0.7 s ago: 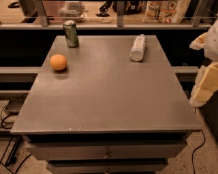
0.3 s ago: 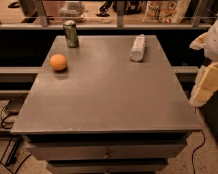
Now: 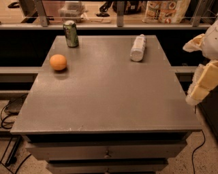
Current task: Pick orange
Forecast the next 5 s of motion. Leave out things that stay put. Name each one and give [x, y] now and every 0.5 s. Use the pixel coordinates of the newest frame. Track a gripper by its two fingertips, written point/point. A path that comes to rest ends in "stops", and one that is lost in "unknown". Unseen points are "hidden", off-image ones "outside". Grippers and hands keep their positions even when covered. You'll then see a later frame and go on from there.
robot gripper: [190, 102]/[184, 49] [185, 99]/[176, 50] [175, 99]/[166, 52] [162, 99]/[155, 53] [134, 94]/[133, 53] [131, 93]/[133, 53] [118, 85]/[125, 46] [99, 74]/[111, 37] [84, 68]/[98, 34] [76, 68]/[90, 35] [73, 71]/[88, 40]

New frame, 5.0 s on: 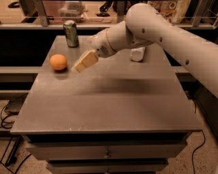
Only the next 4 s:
orange: [58, 62] [58, 62] [58, 62] [58, 62] [57, 63] [56, 63] [57, 53] [59, 38] [61, 23]
robot gripper: [73, 71]/[88, 40] [68, 71]/[82, 41] [62, 72]/[76, 43] [56, 73]/[70, 45] [51, 73]/[64, 49] [45, 74]/[57, 54] [46, 63]/[56, 45] [50, 47]/[59, 30] [53, 31]/[62, 15]

